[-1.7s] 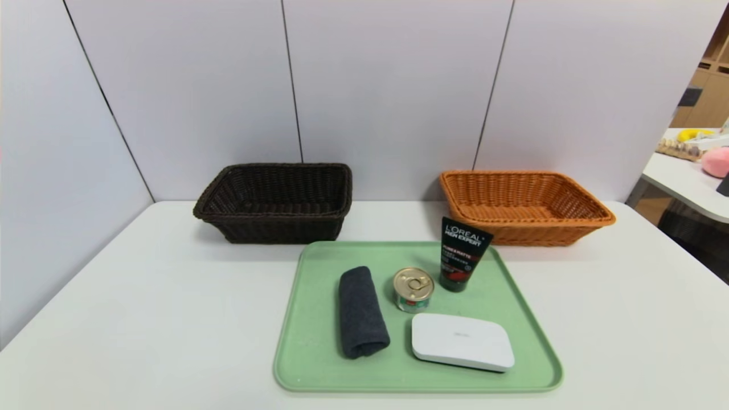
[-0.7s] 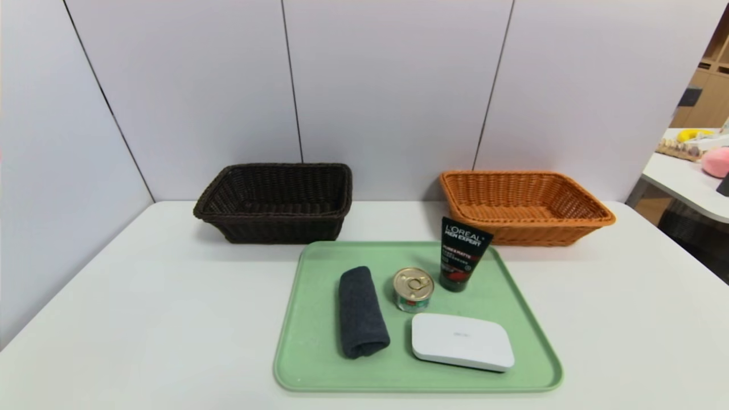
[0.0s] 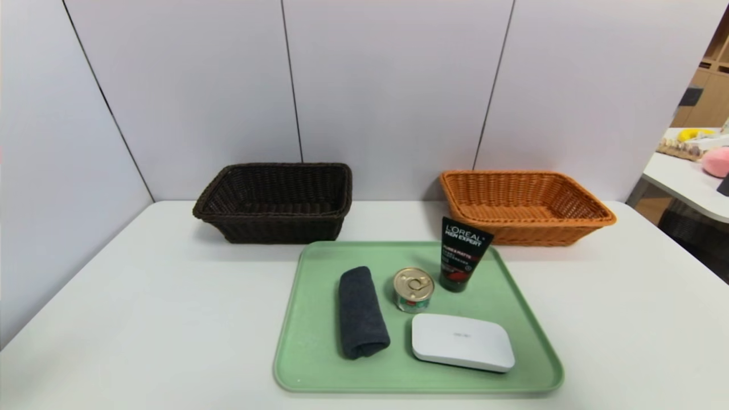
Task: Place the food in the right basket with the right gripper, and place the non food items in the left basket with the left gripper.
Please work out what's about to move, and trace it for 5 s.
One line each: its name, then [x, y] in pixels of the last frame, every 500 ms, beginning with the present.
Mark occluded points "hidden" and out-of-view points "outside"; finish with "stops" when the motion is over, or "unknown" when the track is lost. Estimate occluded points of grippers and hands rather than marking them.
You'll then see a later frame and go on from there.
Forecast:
robot's left gripper: outside [50, 185] [104, 223] [123, 250] [127, 247] [129, 248] [130, 249] [138, 251] [141, 252] [144, 253] [149, 256]
robot's right gripper: outside [676, 182] [591, 283] [554, 291] [528, 286] [509, 272] [487, 267] [469, 271] [459, 265] [455, 262] [453, 258]

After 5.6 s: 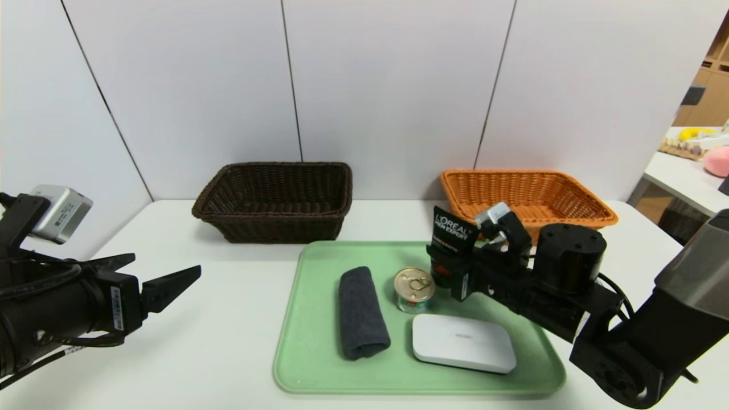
black L'Oreal tube: [451, 245] [428, 178] [403, 120] [363, 117] [331, 138] [321, 162] [310, 196] [298, 207] stops
robot's left gripper: [153, 266] [149, 273] [146, 276] [142, 283] [142, 286] [144, 291] [143, 291] [141, 274] [143, 239] [178, 229] [236, 240]
robot's right gripper: [445, 256] [432, 193] [394, 133] [354, 121] [321, 142] [317, 169] [317, 175] [319, 157] [351, 67] [459, 105] [614, 209]

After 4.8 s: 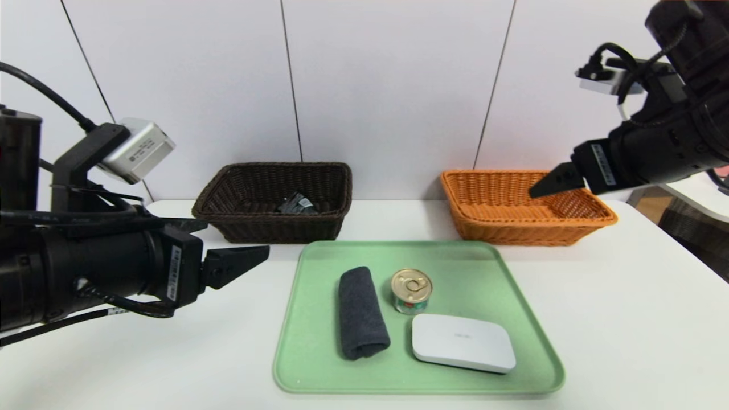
robot's left gripper: [215, 235] [263, 249] [310, 259] [331, 282] [349, 290] [357, 287] [360, 284] [353, 284] [352, 293] [352, 299] [354, 304]
robot's right gripper: [566, 183] [679, 243] outside outside outside outside outside outside outside outside outside

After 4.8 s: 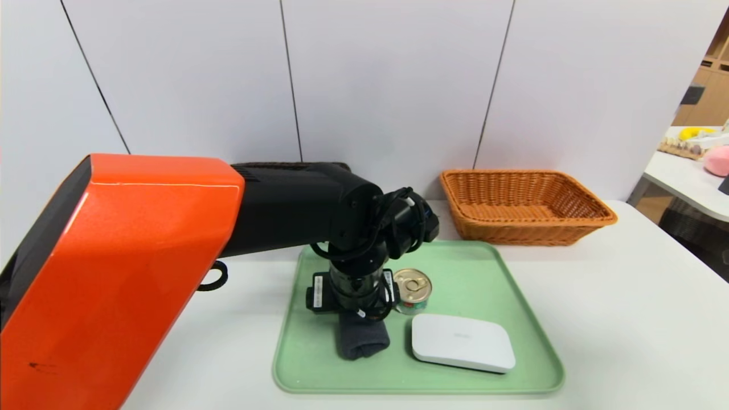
rolled dark gray towel: [361, 313] [354, 309] [346, 296] [329, 227] [309, 159] [293, 123] [276, 147] [270, 161] [267, 170] [262, 181] [252, 197]
robot's left gripper: [354, 303] [353, 305] [345, 298] [344, 247] [309, 144] [295, 112] [284, 138] [281, 154] [281, 159] stops

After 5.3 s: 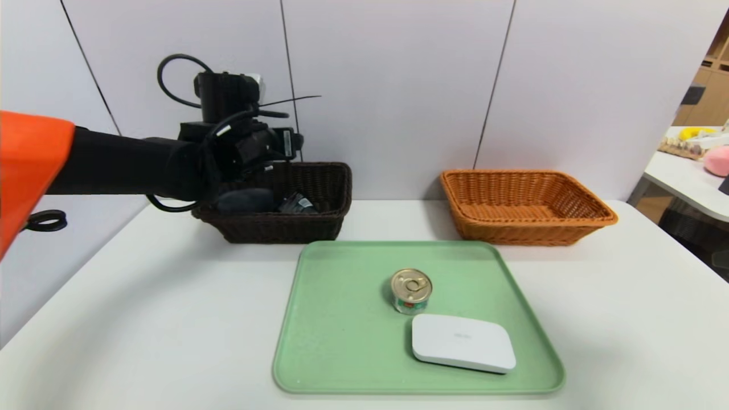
robot's left gripper: [275, 139] [241, 96] [267, 148] [297, 209] [326, 249] [343, 275] [359, 277] [368, 283] [373, 285] [368, 276] [318, 253]

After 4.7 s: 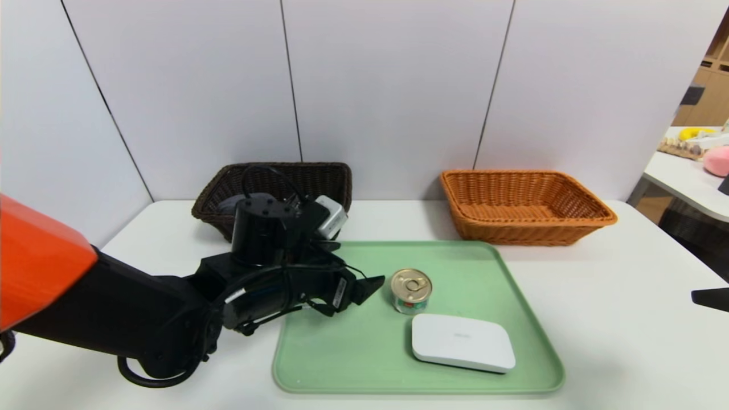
robot's left gripper: [352, 263] [295, 252] [344, 256] [402, 299] [437, 332] [458, 336] [462, 339] [465, 331] [459, 339] stops
robot's right gripper: outside [708, 323] [714, 330] [723, 329] outside outside outside outside outside stops

